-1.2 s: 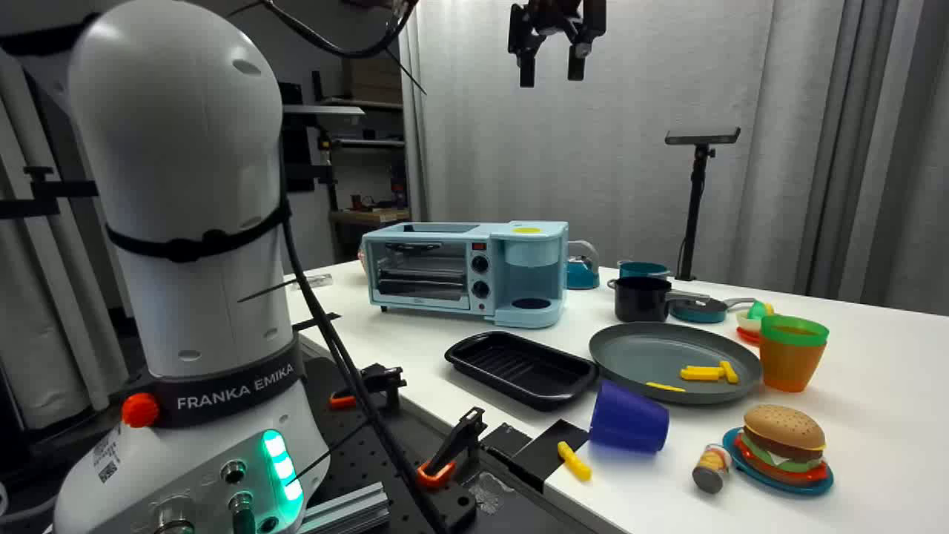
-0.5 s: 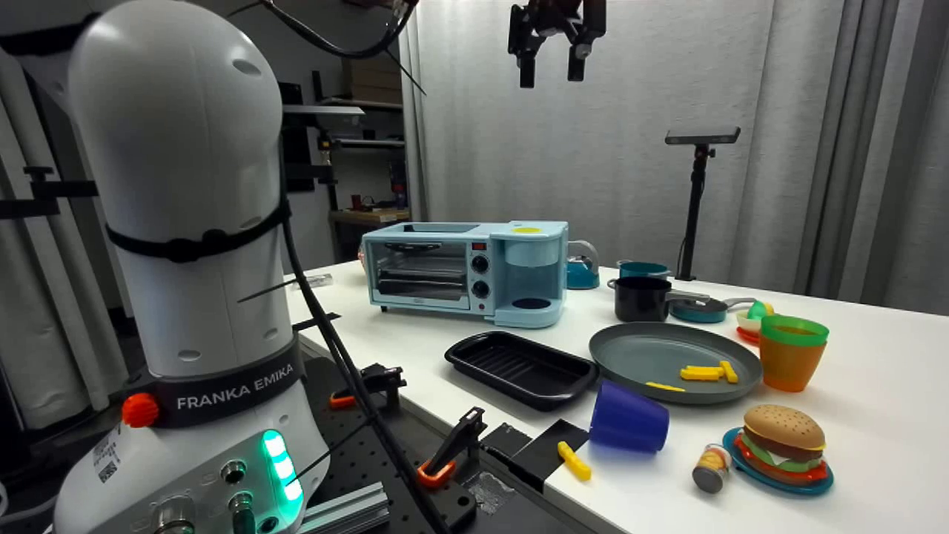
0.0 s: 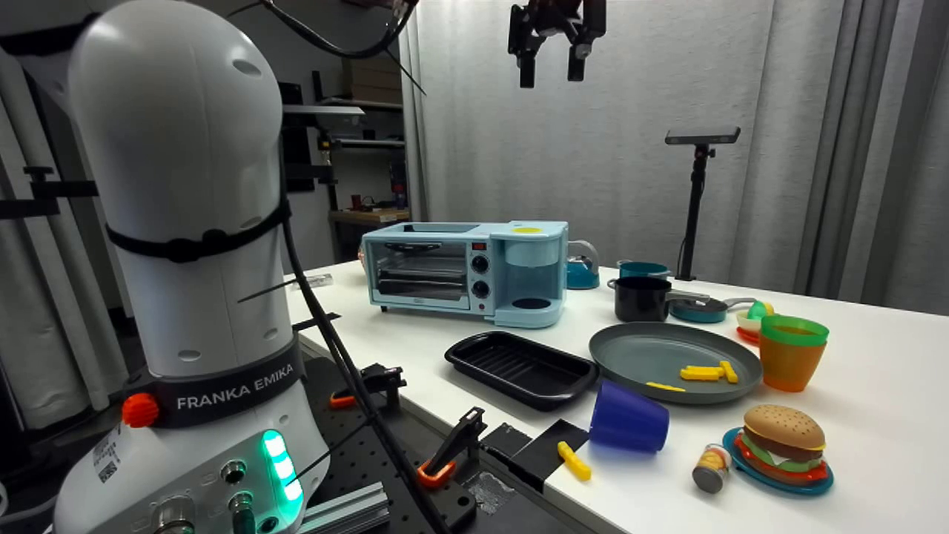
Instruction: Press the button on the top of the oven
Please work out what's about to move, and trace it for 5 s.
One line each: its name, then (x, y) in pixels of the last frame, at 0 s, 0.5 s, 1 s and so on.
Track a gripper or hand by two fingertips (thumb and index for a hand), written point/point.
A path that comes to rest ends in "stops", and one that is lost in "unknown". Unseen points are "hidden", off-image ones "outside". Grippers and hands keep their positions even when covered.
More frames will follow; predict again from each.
human hand: outside outside outside outside outside outside outside outside (7, 113)/(9, 139) (16, 143)/(18, 165) (24, 202)/(22, 221)
gripper: (576, 80)/(531, 88) (572, 88)/(535, 94) (567, 105)/(556, 107) (554, 169)/(554, 169) (553, 174)/(552, 174) (537, 184)/(537, 184) (523, 201)/(523, 201) (518, 211)/(518, 211) (515, 214)/(515, 214) (515, 213)/(515, 213) (519, 226)/(519, 226)

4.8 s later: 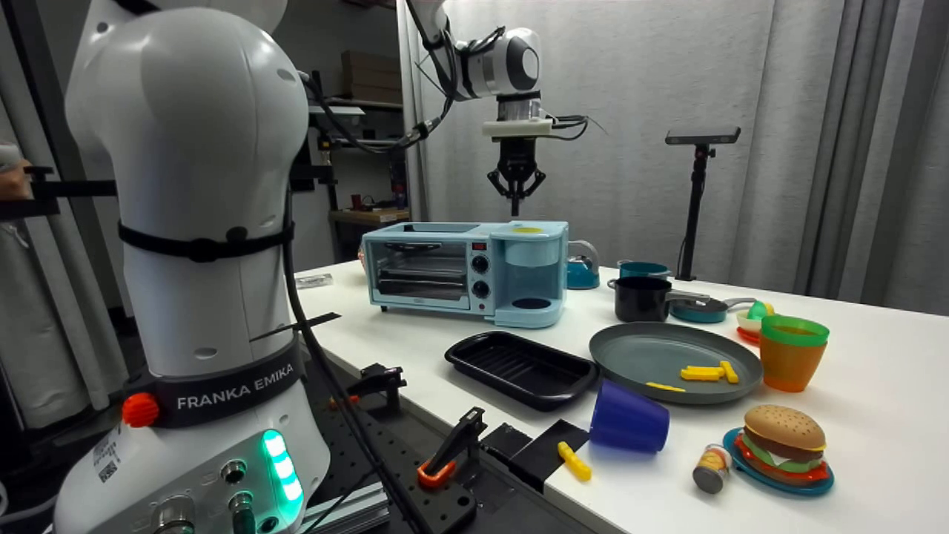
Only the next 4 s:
light blue coffee filter holder: (532, 251) (559, 254) stops
human hand: (22, 168)/(25, 185) (27, 248)/(18, 268) outside outside outside outside outside outside outside
gripper: (516, 216)/(516, 216) (525, 227)/(525, 227) (527, 223)/(527, 223) (531, 178)/(531, 178) (573, 162)/(573, 162) (613, 177)/(606, 178) (647, 170)/(607, 178) (672, 144)/(614, 159) (673, 146)/(615, 160)

